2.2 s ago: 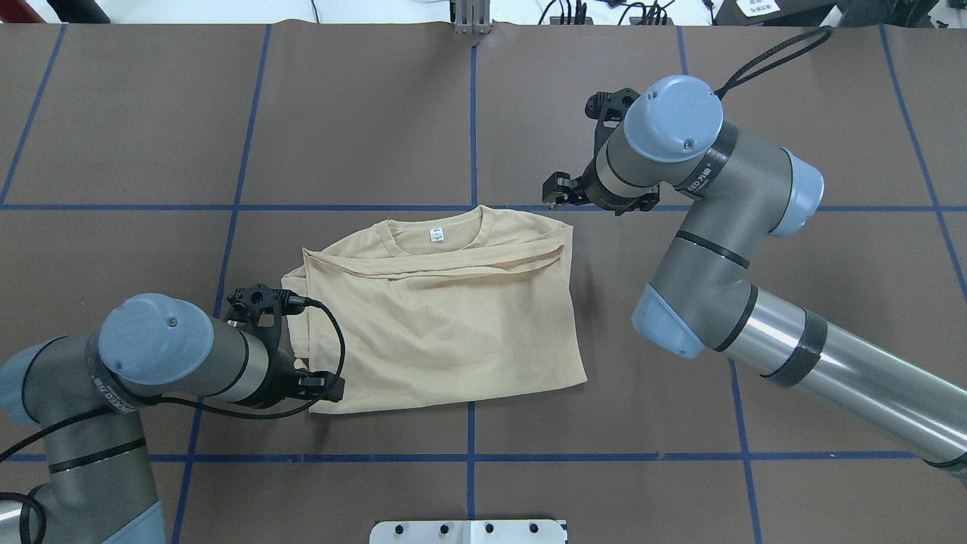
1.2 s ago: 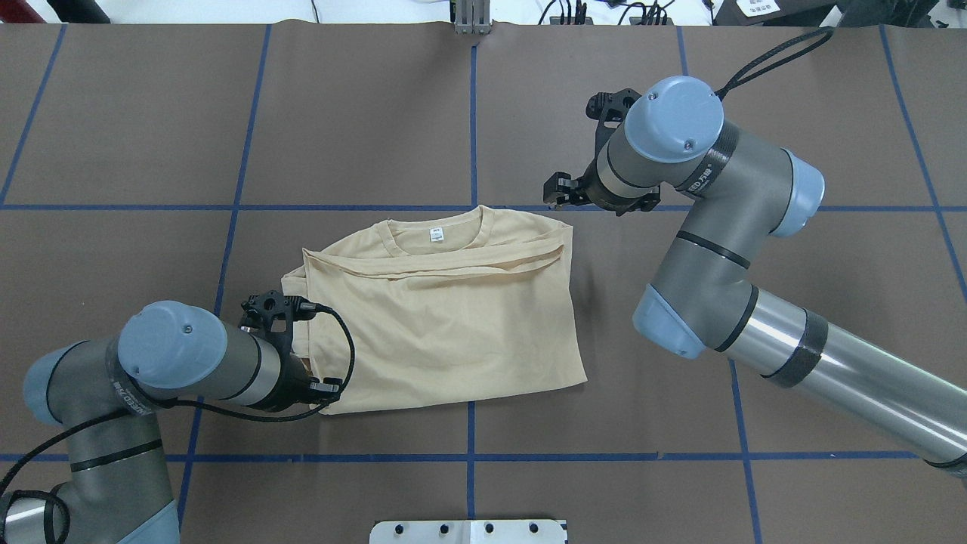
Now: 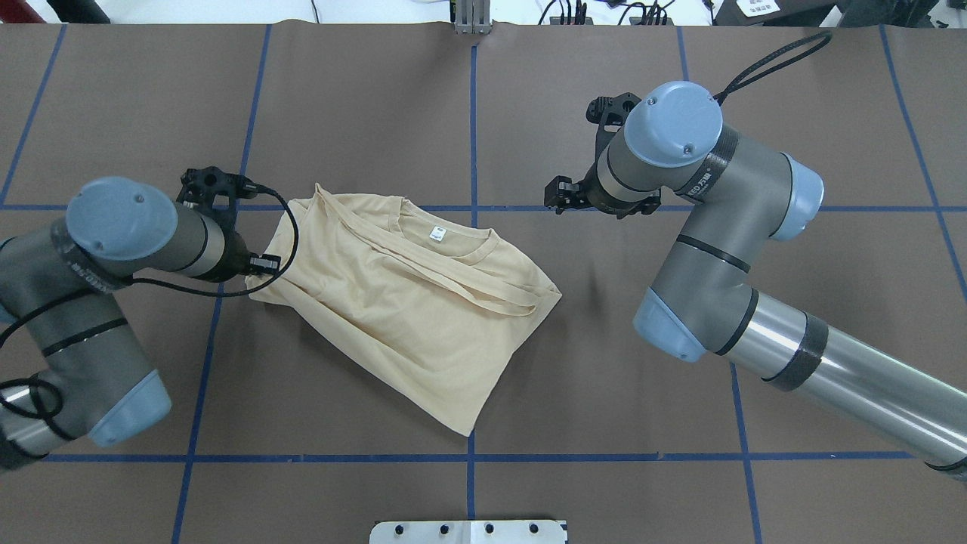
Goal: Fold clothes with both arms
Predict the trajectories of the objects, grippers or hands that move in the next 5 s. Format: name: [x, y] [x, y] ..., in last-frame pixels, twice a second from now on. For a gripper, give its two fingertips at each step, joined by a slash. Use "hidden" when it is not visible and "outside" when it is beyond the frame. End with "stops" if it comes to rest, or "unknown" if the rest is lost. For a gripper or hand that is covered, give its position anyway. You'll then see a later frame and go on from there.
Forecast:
cream T-shirt: [417, 295] [389, 265] [361, 225] [348, 207] stops
robot's left gripper: [262, 271]/[263, 271] [282, 166]/[283, 166] [279, 99]/[279, 99] [221, 58]/[252, 74] [207, 72]/[255, 95] [220, 92]/[269, 110] stops
robot's right gripper: [560, 209]/[615, 213] [559, 209]/[615, 213] [559, 209]/[615, 213] [549, 208]/[605, 213] [482, 209]/[536, 222] [434, 227]/[480, 242] [433, 231]/[461, 239] [429, 231]/[453, 238] [430, 236]/[451, 242] [431, 239]/[444, 243] [445, 246]/[446, 246]

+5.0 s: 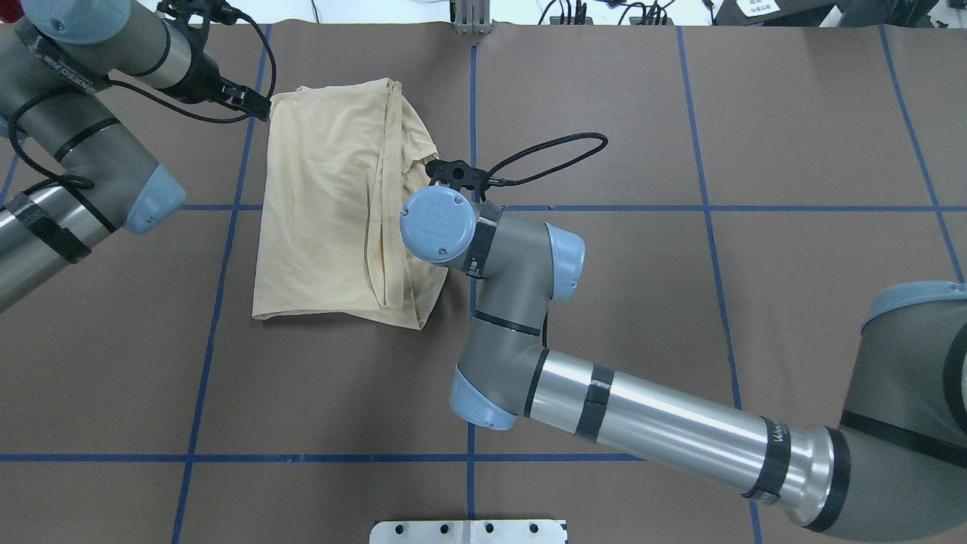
cream T-shirt: [348, 207] [394, 239] [442, 272] [458, 282] [462, 284] stops
robot's right gripper: [448, 247]/[448, 247] [502, 279]/[503, 279] [547, 312]/[548, 312] [570, 326]/[588, 329] [523, 312]/[577, 320] [481, 313]/[525, 319] [490, 332]/[506, 333] [488, 339]/[504, 340] [510, 339]/[511, 339] [562, 336]/[563, 336] [543, 329]/[577, 325]

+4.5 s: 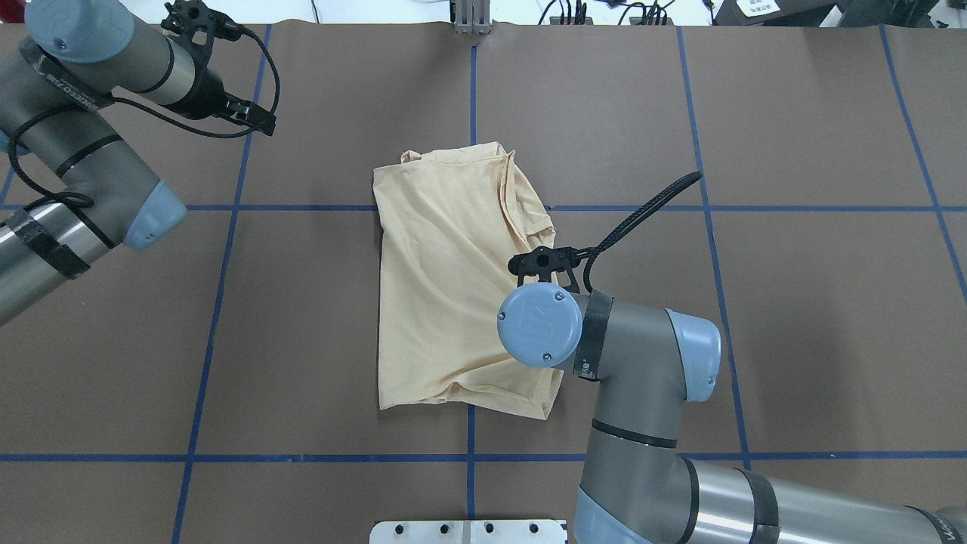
robot's left gripper: [223, 112]/[272, 130] [223, 112]/[272, 130] [223, 112]/[271, 130] [218, 117]/[267, 134] [219, 123]/[266, 141] [220, 127]/[268, 144] [220, 127]/[268, 144] [237, 138]/[286, 150] [295, 238]/[348, 239] [347, 341]/[401, 335] [370, 386]/[405, 381]
robot's right gripper: [561, 337]/[562, 336] [544, 330]/[577, 325] [504, 281]/[562, 277] [489, 243]/[543, 237] [496, 236]/[547, 223] [517, 227]/[564, 211] [567, 215]/[612, 195] [582, 212]/[636, 194] [580, 240]/[640, 235] [579, 274]/[639, 273] [578, 280]/[638, 278]

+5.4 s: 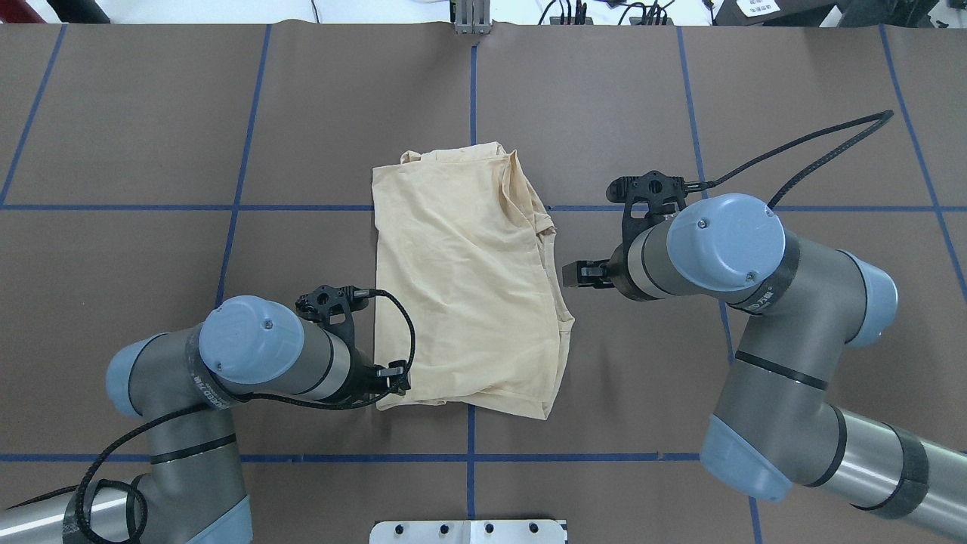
robot's left gripper: [370, 393]/[403, 388] [371, 394]/[404, 389] [374, 398]/[406, 393] [376, 402]/[407, 398] [385, 402]/[400, 400] [392, 400]/[393, 400] stops
robot's right gripper: [577, 281]/[637, 279] [576, 282]/[635, 281] [575, 283]/[635, 281] [576, 283]/[636, 281] [575, 286]/[634, 284] [558, 308]/[618, 308] [534, 333]/[589, 342] [532, 335]/[573, 344] [537, 336]/[571, 342] [553, 341]/[554, 341] [549, 341]/[550, 341]

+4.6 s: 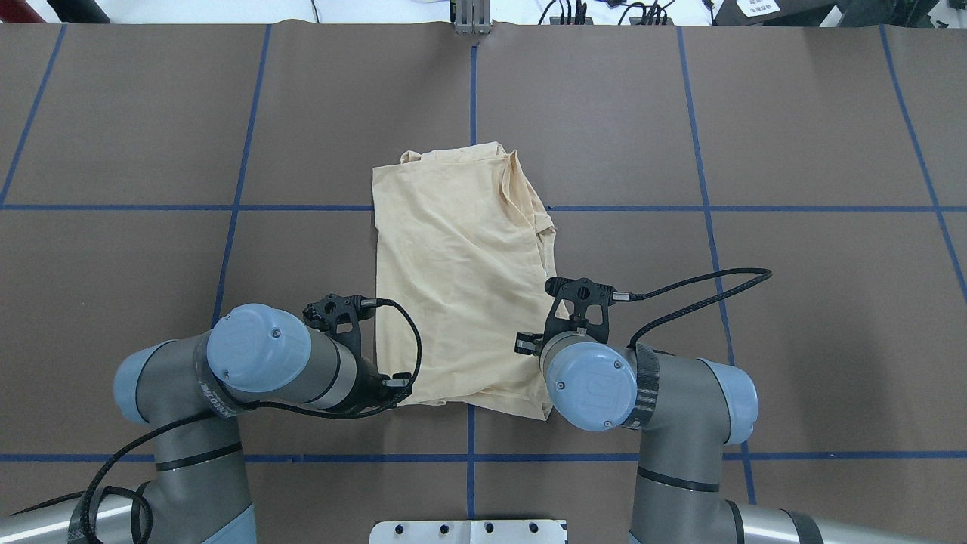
cream T-shirt: [467, 284] [467, 284] [484, 328] [491, 372] [488, 360] [484, 328] [483, 309] [483, 300] stops
robot's left gripper: [392, 400]/[393, 400] [396, 399]/[397, 399] [409, 422]/[410, 422] [401, 469]/[402, 469] [395, 440]/[396, 440] [400, 368]/[401, 367] [398, 299]/[400, 299] [391, 257]/[392, 257] [393, 243]/[394, 243] [369, 226]/[404, 224] [312, 206]/[366, 214]
robot's right gripper: [553, 341]/[553, 341] [548, 341]/[548, 341] [566, 388]/[566, 388] [579, 423]/[579, 423] [571, 396]/[571, 396] [564, 338]/[564, 338] [561, 291]/[561, 291] [563, 269]/[563, 269] [560, 262]/[560, 262] [531, 246]/[564, 249] [481, 263]/[540, 272]

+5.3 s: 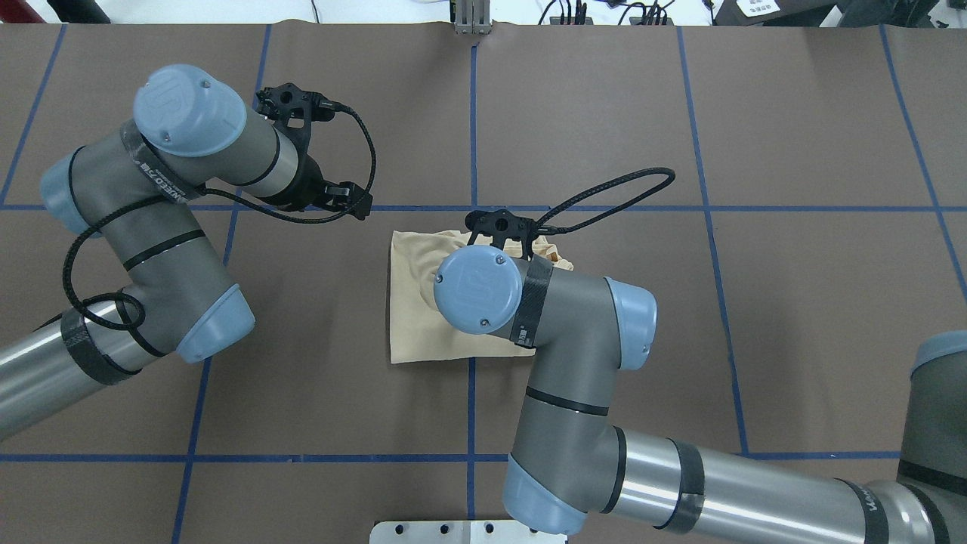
robot's left gripper: [308, 205]/[362, 213] [307, 205]/[362, 213] [307, 205]/[362, 213] [307, 205]/[362, 213] [307, 204]/[362, 213] [274, 210]/[330, 221] [180, 193]/[239, 215] [5, 160]/[67, 193] outside outside outside
robot's right gripper: [469, 296]/[526, 306] [467, 296]/[513, 305] [500, 260]/[520, 263] [521, 204]/[541, 202] [520, 181]/[574, 176] [585, 177]/[641, 173] [702, 185]/[762, 172] [886, 213]/[945, 192] outside outside outside

